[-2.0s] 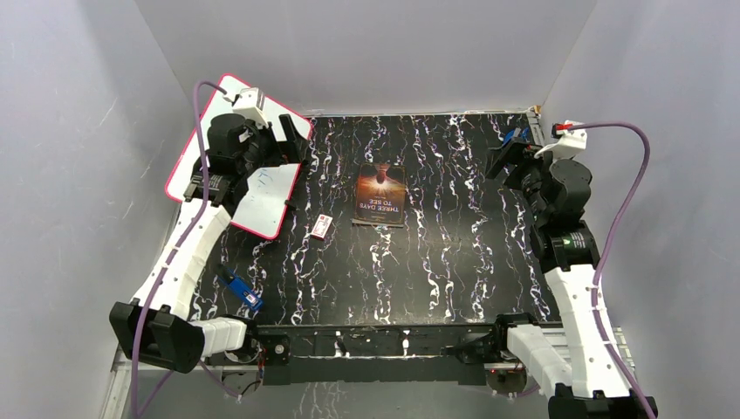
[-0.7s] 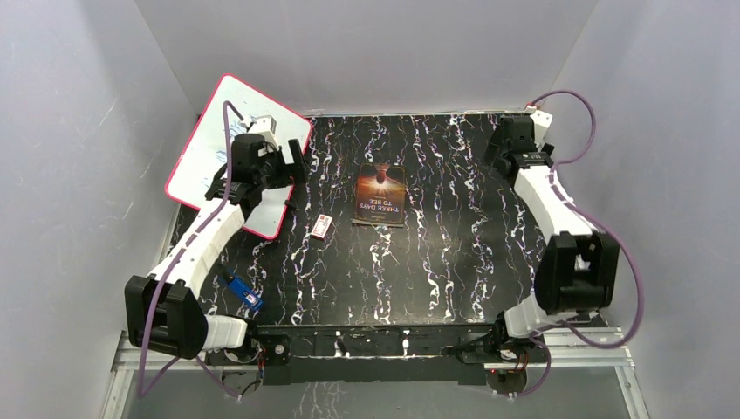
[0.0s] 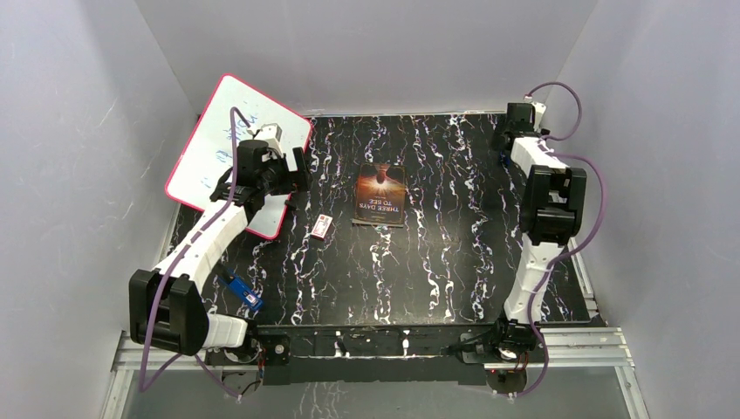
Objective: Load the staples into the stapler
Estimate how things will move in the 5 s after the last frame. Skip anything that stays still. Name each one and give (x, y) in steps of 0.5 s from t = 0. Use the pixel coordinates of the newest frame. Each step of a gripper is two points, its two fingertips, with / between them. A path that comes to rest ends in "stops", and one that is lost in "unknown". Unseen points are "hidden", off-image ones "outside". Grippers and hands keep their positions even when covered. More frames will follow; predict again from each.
blue stapler: (510, 147) (510, 147) (510, 147) (508, 152) (481, 175) (444, 205) (412, 232) (404, 253) stops
robot's left gripper: (279, 180)/(312, 177) (279, 180)/(311, 177) (277, 180)/(310, 177) (273, 182)/(306, 177) (276, 183)/(307, 174) (308, 186)/(333, 174) (345, 201)/(369, 190) (328, 206)/(357, 198) (324, 210)/(353, 202) stops
robot's right gripper: (502, 148)/(528, 158) (502, 144)/(526, 152) (504, 149)/(520, 154) (502, 152)/(515, 156) (457, 176)/(470, 179) (421, 203)/(433, 204) (411, 231)/(425, 229) (391, 262)/(410, 254) (406, 232)/(424, 230) (405, 235)/(418, 233) (409, 241)/(416, 240)

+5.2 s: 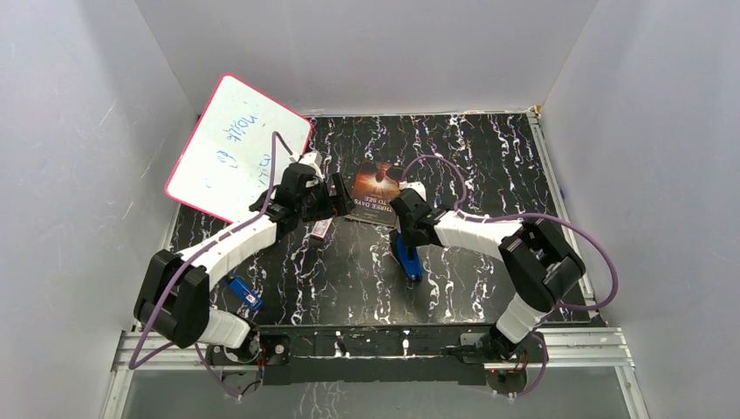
blue stapler: (407, 257) (410, 239) (407, 215) (403, 209) (404, 207) (414, 200) (424, 195) (438, 190) (436, 192) stops
robot's left gripper: (327, 210)/(355, 205) (327, 176)/(357, 173) (351, 173)/(378, 176) (388, 179)/(409, 187) (402, 179)/(408, 181) (381, 180)/(389, 183) (372, 215)/(379, 219) (358, 215)/(376, 226) (390, 197)/(407, 211) (413, 204)/(426, 219) (422, 207)/(426, 211)
robot's right gripper: (410, 240)/(412, 240) (417, 218)/(419, 218) (415, 203)/(416, 204) (407, 192)/(407, 192) (405, 190)/(406, 190) (432, 181)/(432, 182) (449, 172)/(449, 173) (468, 160)/(468, 161) (463, 161)/(463, 161) stops

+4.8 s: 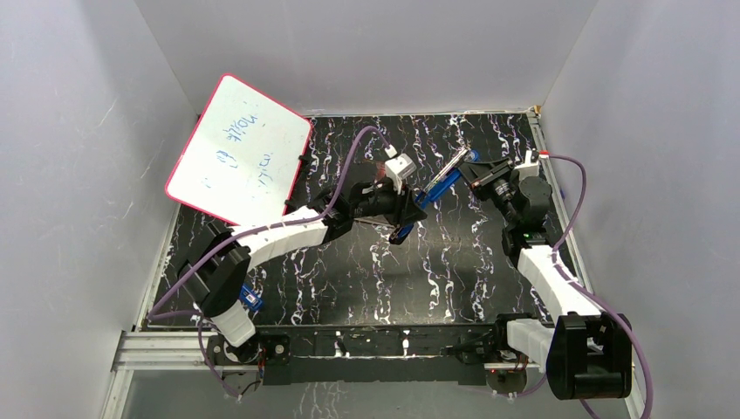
blue stapler: (432, 194) (429, 196) (408, 211) (387, 256) (375, 267) stops
robot's left gripper: (421, 208)/(426, 213) (417, 209)/(421, 214) (389, 221)/(393, 228) (369, 255)/(369, 264) (356, 265)/(356, 273) (359, 259)/(359, 267) (360, 250)/(360, 266) (337, 196)/(356, 215) (309, 208)/(338, 222) (311, 215)/(335, 223) (313, 221)/(330, 227)
robot's right gripper: (457, 162)/(458, 162) (459, 164)/(460, 166) (472, 167)/(476, 173) (467, 183)/(477, 191) (450, 193)/(464, 200) (442, 200)/(457, 205) stops

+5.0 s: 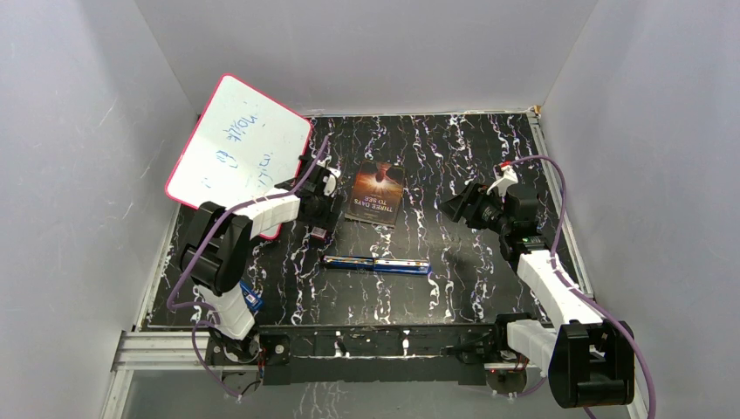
blue stapler: (376, 265) (376, 265) (376, 265) (376, 265) (376, 265) (376, 265) (376, 265) (376, 265) (375, 264) (371, 257) (355, 244)
small red and white staple box: (321, 227) (318, 226) (343, 205) (395, 197) (423, 213) stops
robot's left gripper: (311, 220)/(331, 227) (315, 222)/(326, 226) (340, 200)/(351, 205) (398, 191)/(406, 199) (424, 206)/(433, 221) (414, 198)/(429, 220) (329, 168)/(357, 179) (302, 172)/(331, 178) (293, 169)/(323, 174) (286, 166)/(318, 170) (262, 177)/(299, 175)
robot's right gripper: (440, 204)/(458, 209) (441, 205)/(459, 209) (447, 201)/(465, 206) (463, 196)/(484, 202) (469, 205)/(490, 212) (476, 200)/(499, 209) (424, 224)/(444, 222) (385, 265)/(399, 246) (385, 272)/(392, 258) (377, 262)/(380, 257) (361, 245)/(364, 240)

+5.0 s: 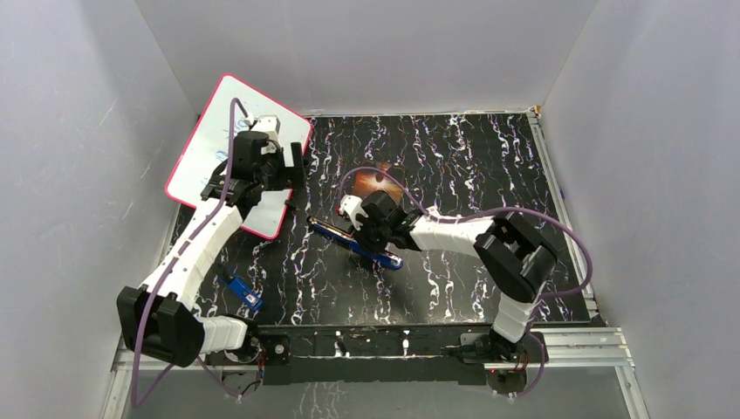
blue stapler: (239, 288) (239, 288) (239, 288) (239, 288) (239, 288) (264, 283) (299, 276) (334, 268) (361, 277) (368, 282) (368, 282)
robot's left gripper: (267, 174)/(302, 173) (244, 188)/(283, 183) (230, 239)/(266, 222) (218, 285)/(243, 255) (230, 298)/(249, 271) (241, 287)/(249, 278) (246, 280)/(252, 273) (299, 270)/(307, 267) (346, 261)/(354, 264) (357, 279)/(361, 286) (352, 264)/(361, 288)
robot's right gripper: (363, 248)/(366, 243) (359, 238)/(365, 230) (358, 236)/(370, 221) (360, 241)/(374, 227) (360, 239)/(374, 225) (361, 236)/(375, 222) (363, 232)/(378, 217) (380, 225)/(399, 213) (412, 223)/(434, 218) stops

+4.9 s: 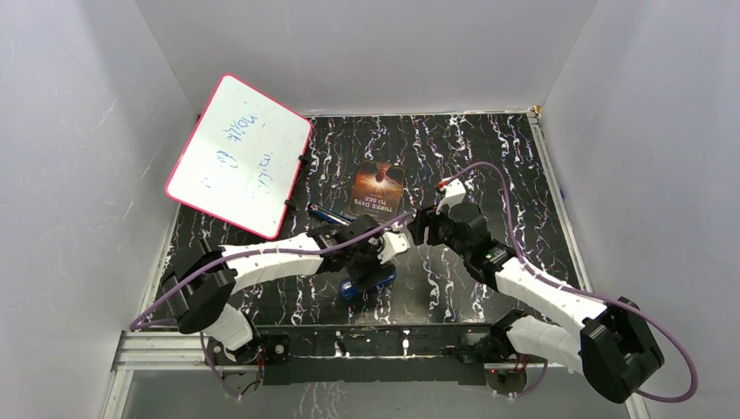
blue stapler: (368, 282) (368, 282) (369, 281) (373, 274) (378, 270) (383, 266) (387, 258) (389, 256) (390, 248) (389, 255) (387, 262)
robot's left gripper: (363, 258)/(373, 282) (383, 263)/(389, 277) (385, 264)/(389, 272) (385, 252)/(390, 260) (390, 251)/(395, 259) (392, 246)/(397, 253) (355, 249)/(360, 257) (346, 257)/(351, 266) (324, 256)/(336, 273) (351, 230)/(365, 254) (386, 246)/(394, 270)
robot's right gripper: (408, 224)/(429, 219) (413, 230)/(434, 227) (412, 235)/(432, 233) (402, 247)/(419, 248) (397, 249)/(409, 250) (401, 246)/(401, 246) (419, 237)/(419, 237) (426, 234)/(426, 234) (436, 224)/(436, 224) (436, 230)/(436, 230) (430, 242)/(430, 242)

